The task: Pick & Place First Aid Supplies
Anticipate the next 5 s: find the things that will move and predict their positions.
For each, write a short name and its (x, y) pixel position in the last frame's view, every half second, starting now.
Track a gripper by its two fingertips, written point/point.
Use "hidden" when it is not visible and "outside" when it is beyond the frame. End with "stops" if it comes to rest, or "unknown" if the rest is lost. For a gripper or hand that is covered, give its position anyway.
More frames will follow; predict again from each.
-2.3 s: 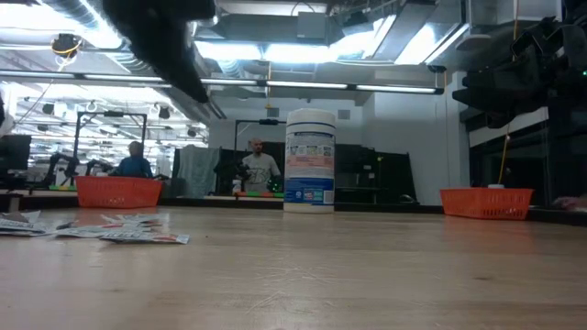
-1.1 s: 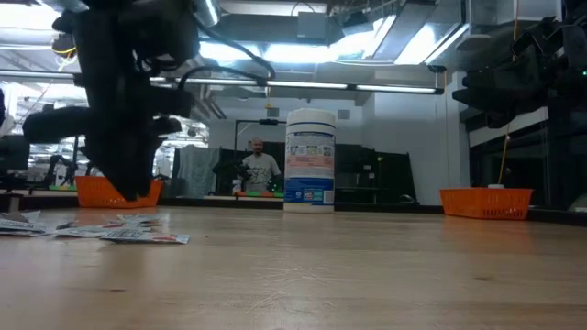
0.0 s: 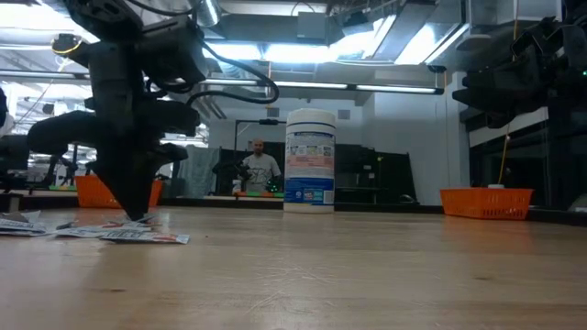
small first aid packet: (139, 219) (188, 155) (186, 136) (177, 123) (145, 136) (131, 141) hidden hidden hidden hidden hidden
robot's left gripper: (137, 222)/(137, 222) (192, 160)/(191, 160) (206, 116)/(206, 116) (182, 120)/(182, 120) (132, 137)/(132, 137) (128, 139)/(128, 140) (126, 134)/(129, 137) (134, 135)/(140, 139) (184, 130)/(188, 130) (171, 116)/(172, 112) (90, 107)/(81, 98)

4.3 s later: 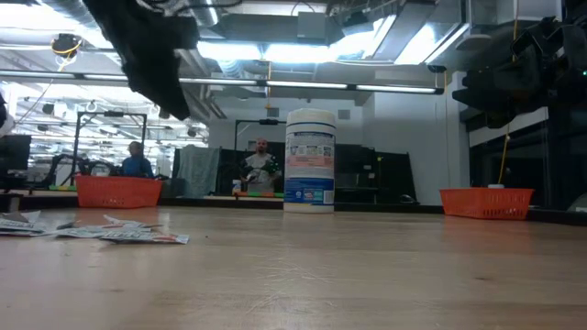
small first aid packet: (20, 218) (20, 218) (20, 218) (20, 218) (19, 215) (32, 214) (71, 186) (134, 111) (139, 118) (144, 126) (133, 151)
robot's left gripper: (184, 119)/(187, 117) (118, 111)/(114, 104) (28, 118)/(8, 109) (5, 178)/outside outside (26, 225)/(12, 231) (52, 196)/(52, 196) (132, 107)/(132, 107) (166, 114)/(166, 114) (150, 124)/(150, 124) (129, 127)/(129, 127)

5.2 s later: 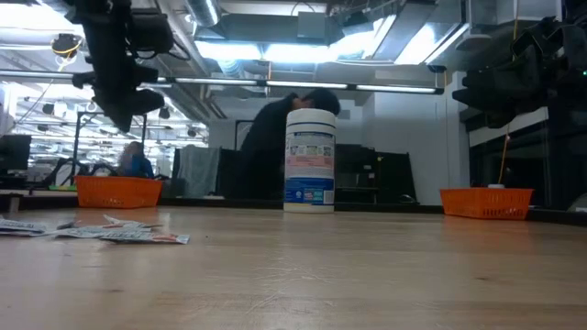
small first aid packet: (20, 226) (20, 226) (20, 226) (20, 226) (20, 226) (20, 227) (26, 219) (56, 175) (86, 131) (122, 101) (179, 122)
robot's left gripper: (124, 129)/(126, 130) (131, 140)/(137, 144) (176, 132)/(178, 132) (144, 122)/(132, 115) (29, 161)/outside outside outside outside (19, 140)/(18, 140) (122, 110)/(121, 109) (178, 129)/(178, 129)

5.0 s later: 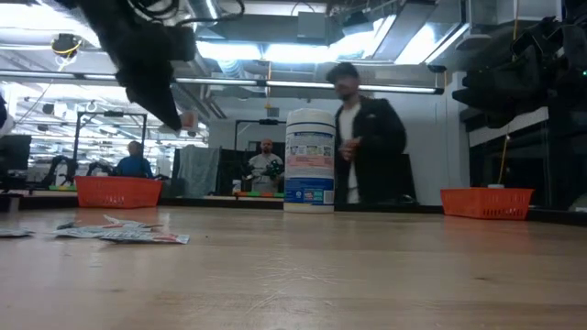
small first aid packet: (179, 122) (167, 123) (136, 130) hidden hidden hidden hidden hidden hidden hidden hidden
small first aid packet: (12, 234) (12, 234) (12, 234) (12, 234) (12, 234) (12, 234) (12, 234) (12, 234) (12, 232) (14, 218) (42, 186)
robot's left gripper: (178, 129)/(178, 129) (167, 128)/(167, 128) (131, 132)/(132, 132) (127, 130)/(132, 134) (140, 133)/(145, 136) (144, 128)/(141, 124) (84, 112)/(61, 99) (33, 185)/outside (14, 240)/outside (22, 221)/(4, 223) (47, 181)/(47, 181)

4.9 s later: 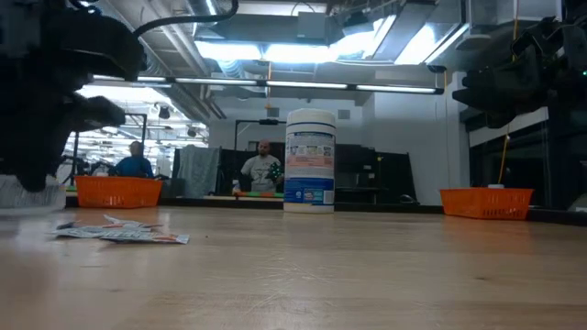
small first aid packet: (27, 193) (106, 156) (156, 132) (157, 130) (159, 127) (147, 128) (138, 128) hidden hidden hidden hidden
robot's left gripper: (35, 191)/(34, 191) (120, 136)/(120, 136) (160, 127)/(160, 127) (169, 123)/(169, 123) (162, 123)/(162, 123) (148, 124)/(148, 124) (140, 123)/(141, 124) (136, 122)/(143, 126) (164, 122)/(167, 121) (168, 100)/(163, 94) (139, 145)/(123, 141)

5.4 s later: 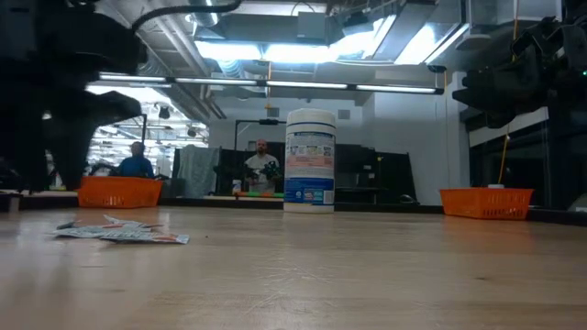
small first aid packet: (84, 225) (84, 225) (82, 226) (59, 227) (90, 182) (147, 135) (166, 124) (163, 126) (149, 134) (133, 157) (130, 168)
small first aid packet: (131, 223) (131, 223) (128, 223) (113, 223) (106, 224) stops
robot's left gripper: (72, 190)/(44, 191) (90, 196)/(60, 200) (83, 231)/(48, 238) (45, 237)/(44, 238) (75, 171)/(75, 171) (136, 118)/(136, 118) (164, 115)/(164, 115) (169, 121)/(169, 121) (153, 129)/(153, 129) (133, 155)/(133, 155) (130, 157)/(132, 160)

